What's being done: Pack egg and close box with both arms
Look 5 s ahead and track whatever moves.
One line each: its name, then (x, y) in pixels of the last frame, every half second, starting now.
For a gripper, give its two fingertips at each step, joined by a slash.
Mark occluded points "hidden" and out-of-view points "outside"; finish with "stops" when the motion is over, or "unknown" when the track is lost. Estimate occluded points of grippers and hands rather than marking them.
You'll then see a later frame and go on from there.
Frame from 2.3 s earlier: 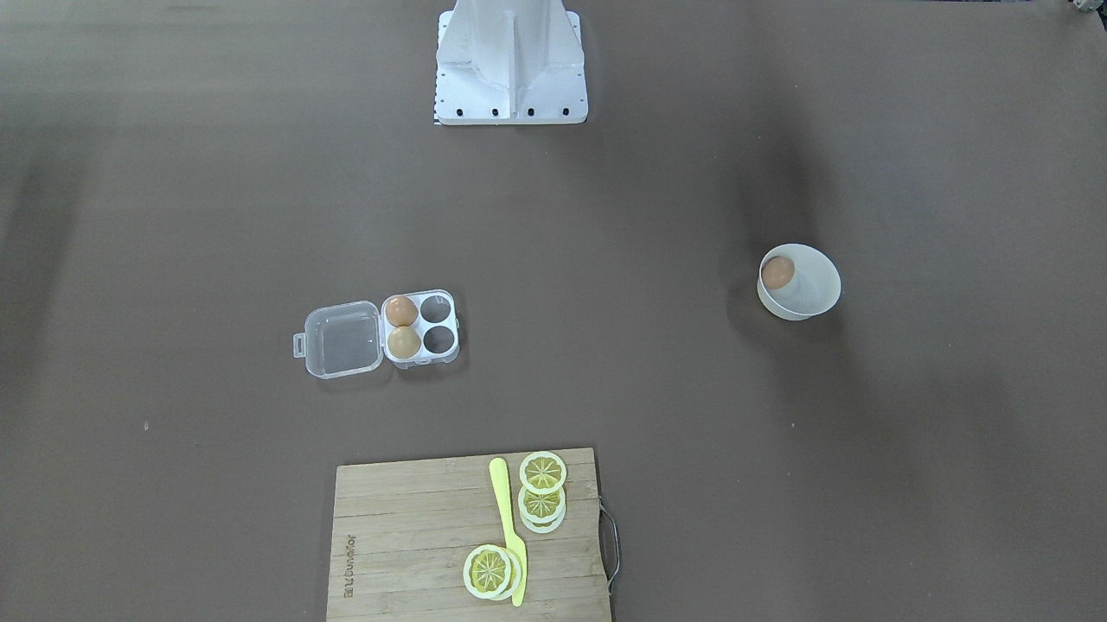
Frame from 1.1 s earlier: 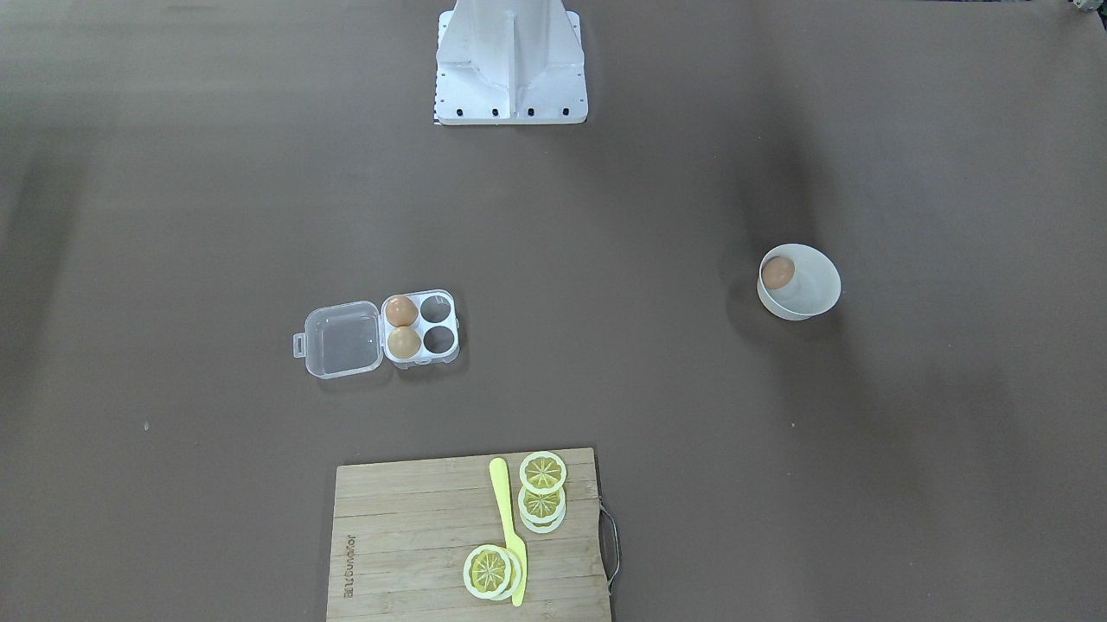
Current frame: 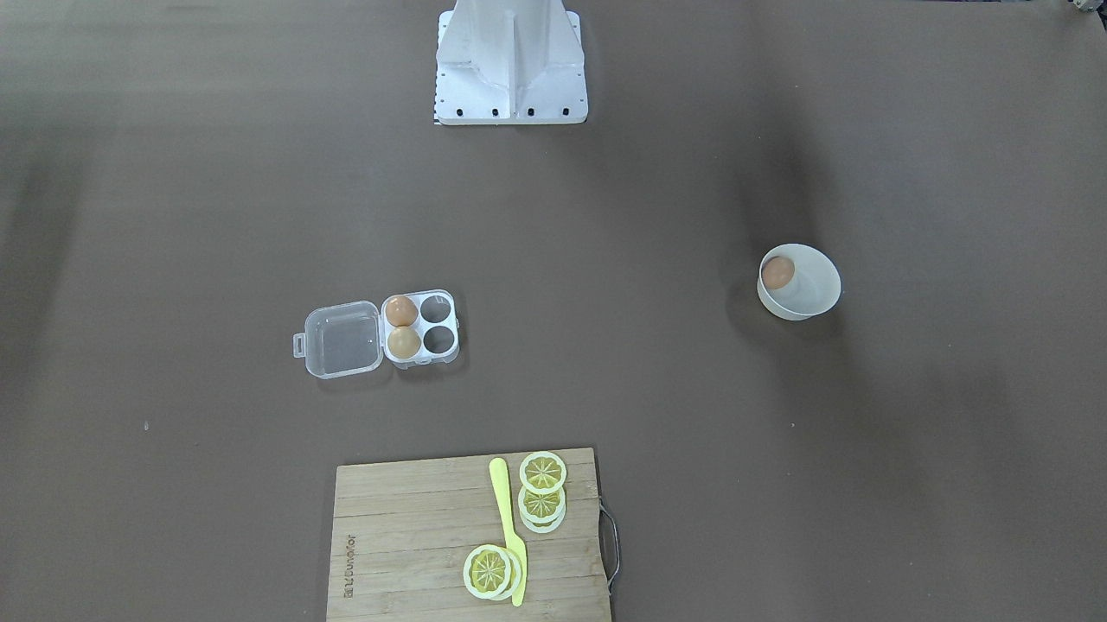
robot's left gripper: outside outside outside outside outside/(1104, 276) (1005, 289)/(953, 295) (866, 285)/(810, 284) (839, 283)/(791, 279) (831, 280)/(784, 275) (818, 283)/(772, 278) (815, 284)/(771, 278)
robot's right gripper: outside outside outside outside outside outside outside (39, 240)/outside (67, 239)/(3, 248) stops

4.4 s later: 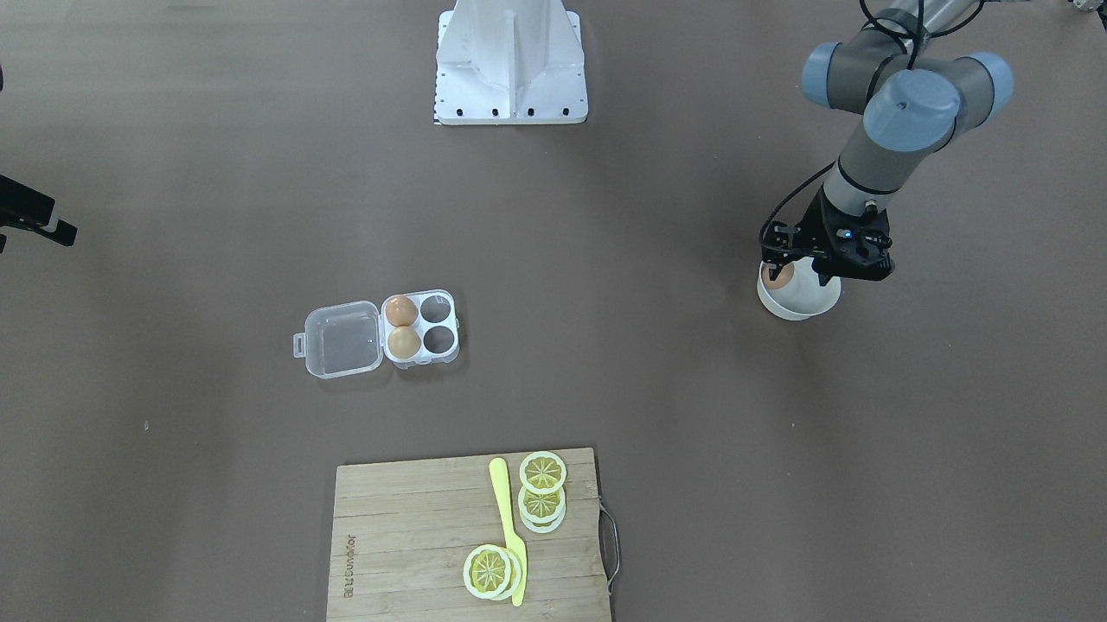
robot's left gripper: (819, 282)/(773, 277) (816, 284)/(772, 279) (808, 281)/(764, 275) (808, 282)/(765, 277) (809, 284)/(766, 279) (806, 282)/(763, 276) (806, 279)/(762, 274) (806, 277)/(763, 272) (800, 277)/(762, 272) stops

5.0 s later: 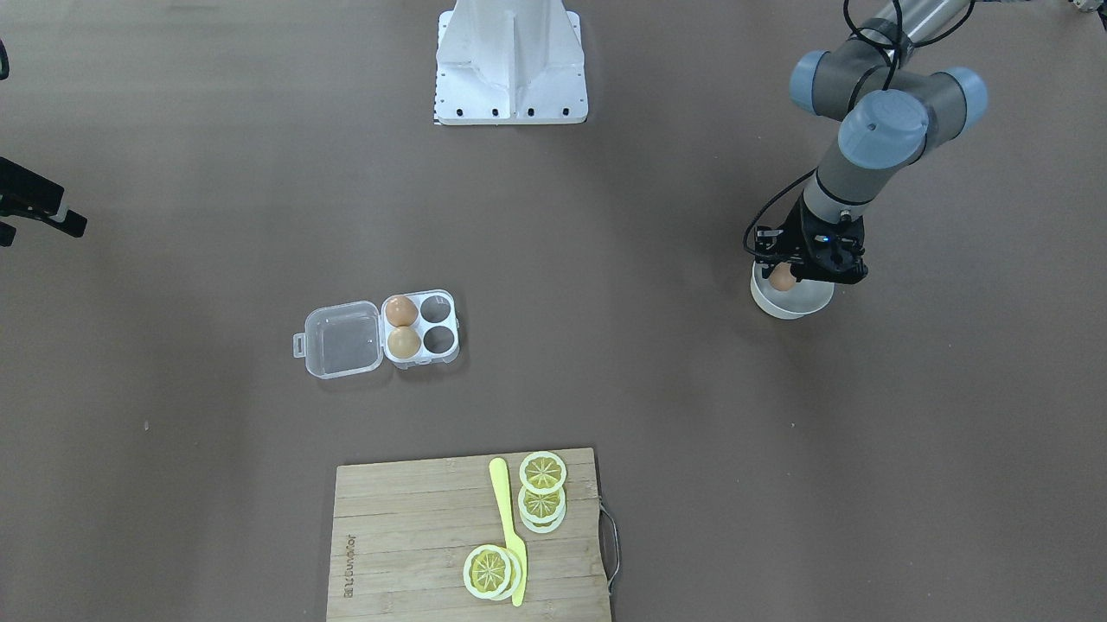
brown egg: (782, 276) (797, 261) (797, 253) (744, 262) (604, 269) (532, 280) (484, 291) (444, 302) (441, 312) (438, 322) (436, 329)
robot's left gripper: (794, 278)/(766, 275) (798, 270)/(770, 266) (818, 252)/(788, 248) (753, 269)/(725, 265) (596, 280)/(566, 274) (516, 279)/(485, 273) (468, 300)/(436, 296) (459, 310)/(426, 307) (449, 323)/(416, 321) (450, 331)/(417, 328) (453, 336)/(419, 335)

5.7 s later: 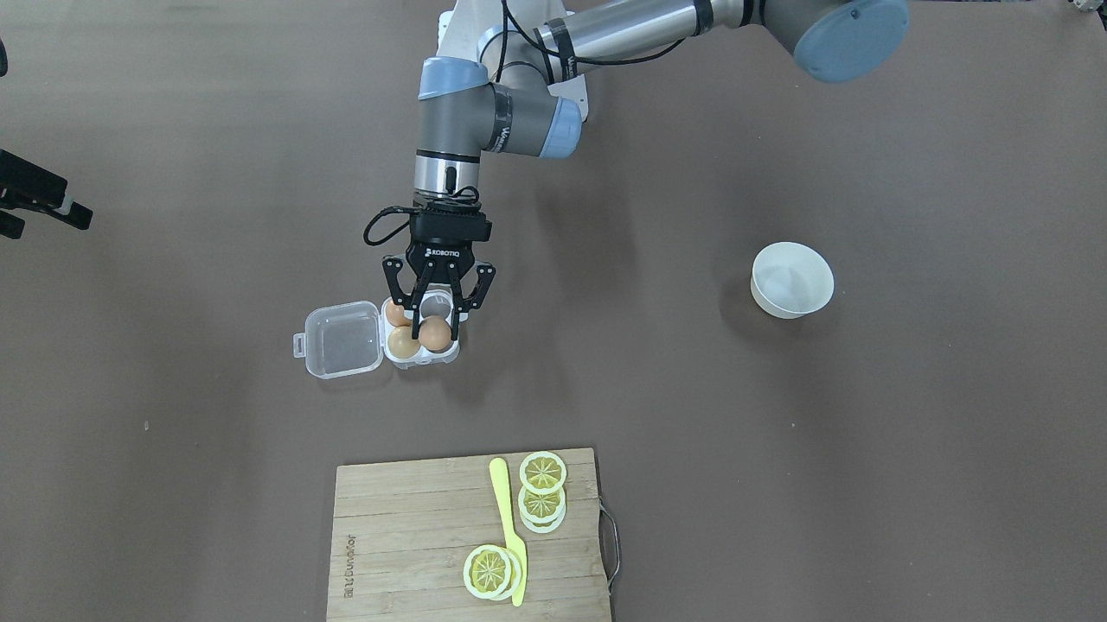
robot's left gripper: (450, 340)/(417, 339) (449, 339)/(416, 338) (449, 339)/(415, 338) (456, 336)/(407, 334) (458, 331)/(395, 327) (454, 334)/(384, 328) (461, 339)/(392, 333) (485, 343)/(419, 341) (494, 345)/(429, 344) stops
robot's right gripper: (87, 221)/(27, 231) (87, 222)/(26, 231) (87, 221)/(28, 230) (87, 221)/(28, 231) (88, 220)/(29, 230) (90, 225)/(30, 236) (102, 249)/(40, 271) (129, 261)/(67, 291) (168, 308)/(116, 336) (217, 330)/(175, 352) (279, 337)/(241, 353)

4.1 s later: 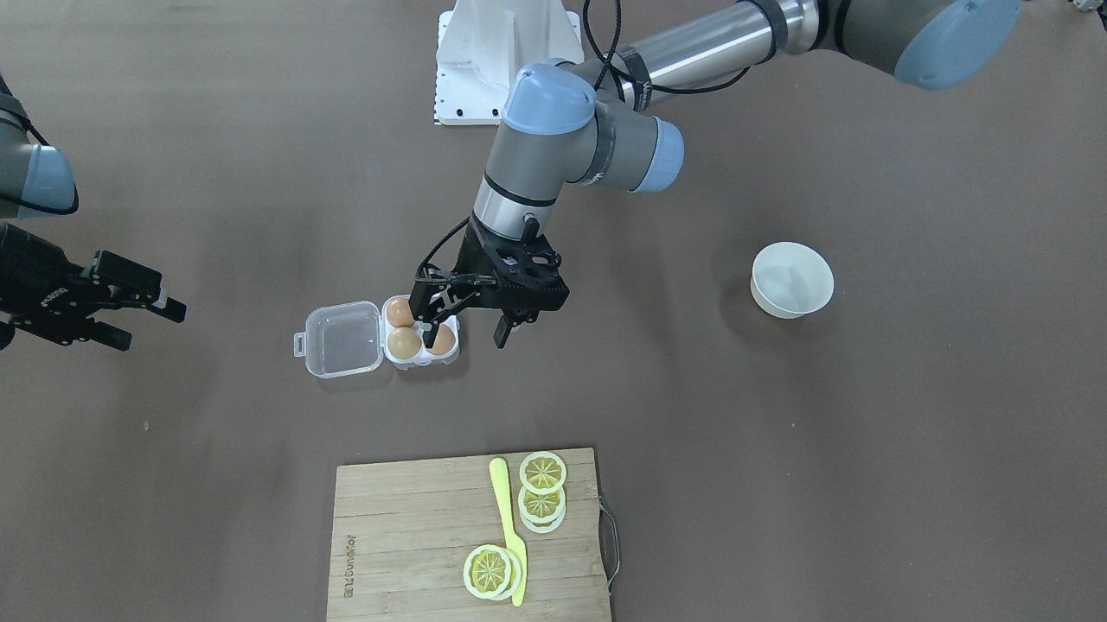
robot's right gripper: (179, 314)/(129, 341) (235, 334)/(195, 353) (281, 338)/(244, 353) (287, 336)/(255, 349) (300, 333)/(270, 343) (314, 333)/(284, 344) (318, 337)/(288, 347) (315, 341)/(285, 350) (316, 344)/(297, 349) stops

